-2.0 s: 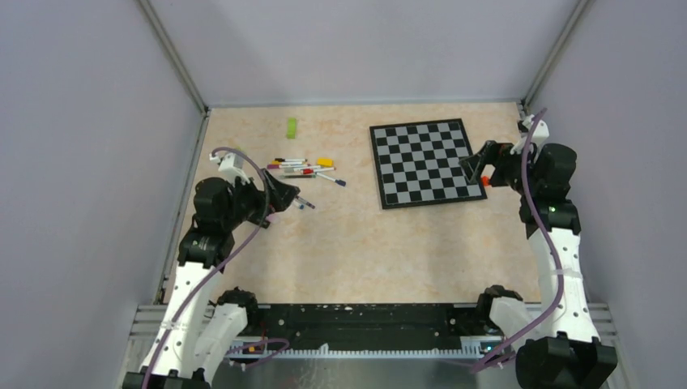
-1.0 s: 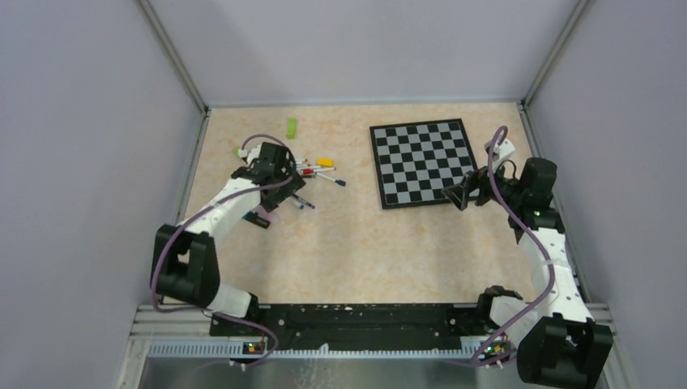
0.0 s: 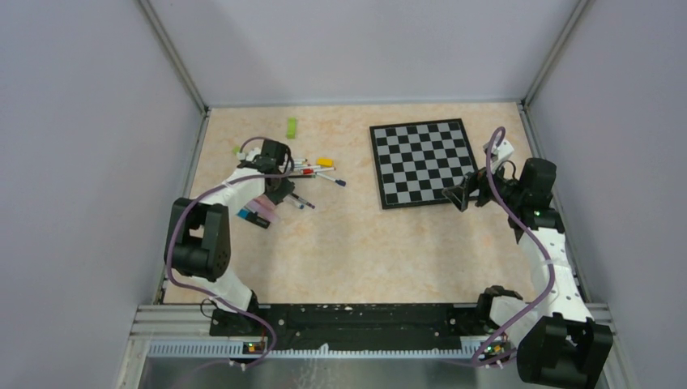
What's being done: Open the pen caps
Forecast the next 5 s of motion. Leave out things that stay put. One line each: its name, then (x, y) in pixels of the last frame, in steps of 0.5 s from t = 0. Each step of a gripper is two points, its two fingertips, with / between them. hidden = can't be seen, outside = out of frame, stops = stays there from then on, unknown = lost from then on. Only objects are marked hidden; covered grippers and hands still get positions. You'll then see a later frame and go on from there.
white marker with blue end: (286, 192) (286, 192) (282, 193) (281, 194) (286, 193) (338, 204) (377, 195) (389, 193) (401, 191) (403, 198) (403, 210)
blue marker cap: hidden hidden hidden hidden (277, 173) (335, 181) (373, 171) (384, 169) (396, 168) (393, 177) (391, 191)
robot's left gripper: (282, 199)/(288, 194) (284, 203)/(290, 198) (284, 204)/(289, 200) (284, 204)/(285, 203) (287, 196)/(288, 195) (340, 209)/(341, 208) (382, 199)/(383, 199) (401, 197)/(402, 197) (406, 197)/(408, 197) (379, 187)/(398, 196) (371, 188)/(388, 188)
robot's right gripper: (443, 190)/(466, 175) (443, 190)/(466, 176) (444, 189)/(466, 176) (444, 189)/(467, 175) (442, 192)/(464, 177) (429, 214)/(437, 195) (411, 222)/(414, 205) (402, 217)/(406, 207) (402, 212)/(402, 211) (404, 219)/(405, 218) (406, 229)/(407, 227)

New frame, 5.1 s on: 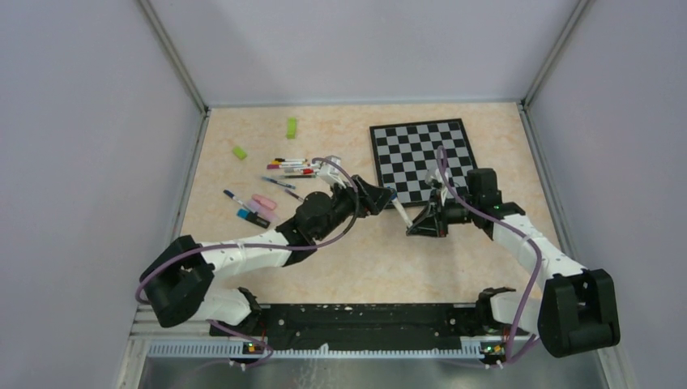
white marker with blue end: (404, 214) (404, 214) (404, 214) (405, 216) (409, 219) (411, 220) (416, 220) (430, 230) (436, 238) stops
blue marker cap: (391, 194) hidden hidden hidden hidden hidden hidden hidden hidden hidden (341, 214)
robot's left gripper: (377, 190)/(394, 189) (393, 188)/(401, 187) (394, 191)/(400, 190) (394, 189)/(396, 189) (400, 194)/(401, 194) (406, 197)/(408, 197) (343, 134)/(344, 133) (345, 182)/(347, 182) (345, 218)/(348, 218) (349, 214)/(353, 213) (338, 207)/(349, 207)
robot's right gripper: (406, 230)/(406, 228) (406, 229)/(406, 228) (406, 228)/(407, 227) (407, 229)/(407, 227) (403, 234)/(406, 221) (402, 219)/(403, 219) (400, 224)/(400, 223) (427, 230)/(429, 227) (430, 236)/(435, 229) (428, 234)/(434, 226) (427, 232)/(433, 222)

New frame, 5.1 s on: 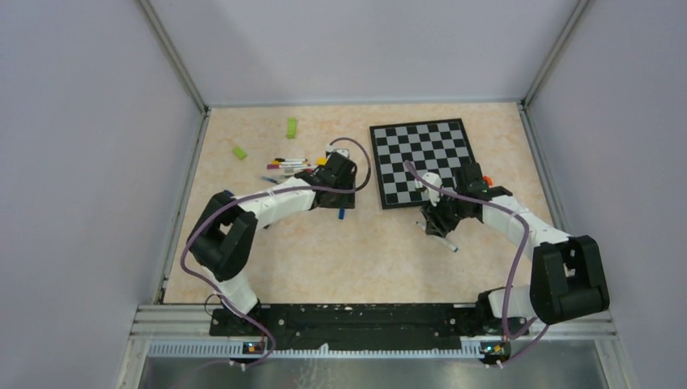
thin purple pen: hidden hidden (298, 198) (298, 198) (298, 198) (298, 197) (297, 201) (305, 205) (328, 202) (369, 196) (390, 193)
clear pen cap: hidden hidden hidden hidden hidden hidden hidden hidden (326, 184) (366, 172) (387, 170)
robot's left gripper: (335, 203)/(351, 204) (306, 212)/(333, 211) (297, 202)/(322, 190) (293, 197)/(314, 186) (294, 202)/(304, 196) (297, 201)/(300, 200) (299, 202)/(299, 202) (300, 210)/(300, 210) (329, 203)/(329, 203) (372, 198)/(372, 198) (393, 198)/(393, 198)
robot's right gripper: (427, 231)/(433, 221) (427, 225)/(434, 214) (427, 224)/(434, 213) (427, 224)/(434, 213) (428, 223)/(435, 212) (428, 222)/(435, 211) (428, 222)/(435, 211) (427, 222)/(434, 211) (414, 226)/(419, 214) (400, 229)/(403, 216) (398, 220)/(400, 209)

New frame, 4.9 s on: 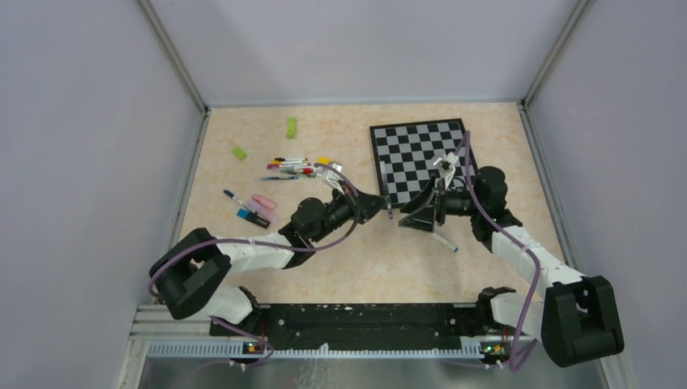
thin purple pen: (386, 192) (396, 197) (401, 202) (403, 210) (405, 218) (406, 218) (410, 218) (411, 219) (414, 222) (445, 221) (450, 222)
clear pen cap: (383, 169) (390, 174) (393, 179) (394, 191) (395, 202) hidden hidden hidden hidden hidden hidden
robot's left gripper: (389, 198)/(389, 198) (404, 202)/(404, 202) (385, 194)/(401, 201) (373, 186)/(387, 190) (396, 193)/(403, 193) (399, 194)/(399, 194) (408, 198)/(408, 198) (407, 193)/(407, 193) (359, 138)/(359, 138) (338, 199)/(338, 199) (341, 220)/(341, 220)
robot's right gripper: (399, 221)/(400, 209) (398, 216)/(398, 215) (401, 219)/(401, 218) (406, 230)/(406, 230) (406, 232)/(406, 231) (405, 235)/(406, 229) (403, 232)/(404, 226) (404, 226)/(404, 225) (405, 228)/(405, 228) (446, 219)/(447, 217) (449, 232)/(452, 230)

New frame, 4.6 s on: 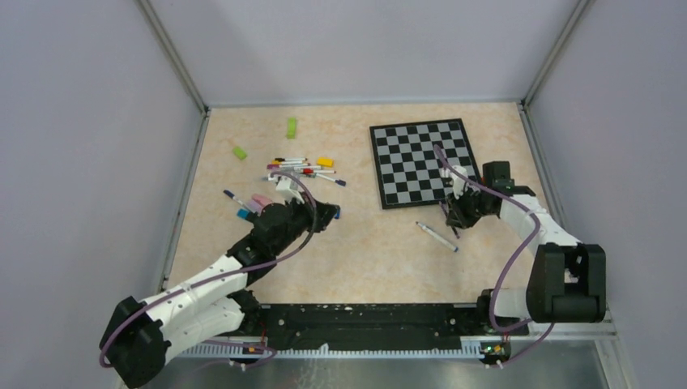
robot's left gripper: (337, 206)/(337, 206) (341, 221)/(341, 221) (351, 223)/(351, 223) (350, 216)/(351, 216) (346, 215)/(351, 216) (343, 204)/(355, 206) (301, 208)/(323, 207) (271, 212)/(292, 201) (264, 214)/(278, 206) (262, 216)/(270, 210) (261, 217)/(271, 212)

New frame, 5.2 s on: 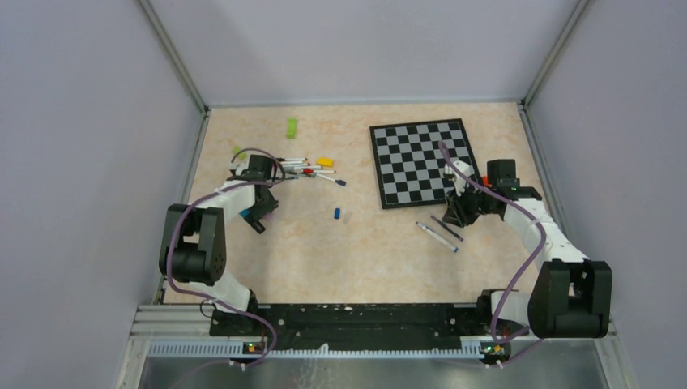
lilac highlighter: (263, 206) (264, 206) (276, 204) (323, 208) (365, 206) (395, 196) (397, 197) (397, 209) (400, 223) (402, 237) (402, 240)
robot's left gripper: (262, 216)/(269, 211) (264, 216)/(268, 213) (279, 209)/(284, 206) (326, 209)/(328, 208) (371, 212)/(374, 212) (397, 201)/(400, 201) (400, 201)/(404, 200) (375, 202)/(397, 204) (365, 208)/(382, 232) (381, 222)/(390, 251) (394, 230)/(397, 243)
robot's right gripper: (443, 219)/(447, 215) (443, 219)/(447, 215) (438, 220)/(442, 215) (423, 221)/(426, 211) (403, 228)/(405, 211) (396, 229)/(400, 213) (397, 212)/(398, 210) (402, 221)/(402, 220) (404, 242)/(404, 240) (404, 247)/(403, 245) (403, 251)/(402, 249)

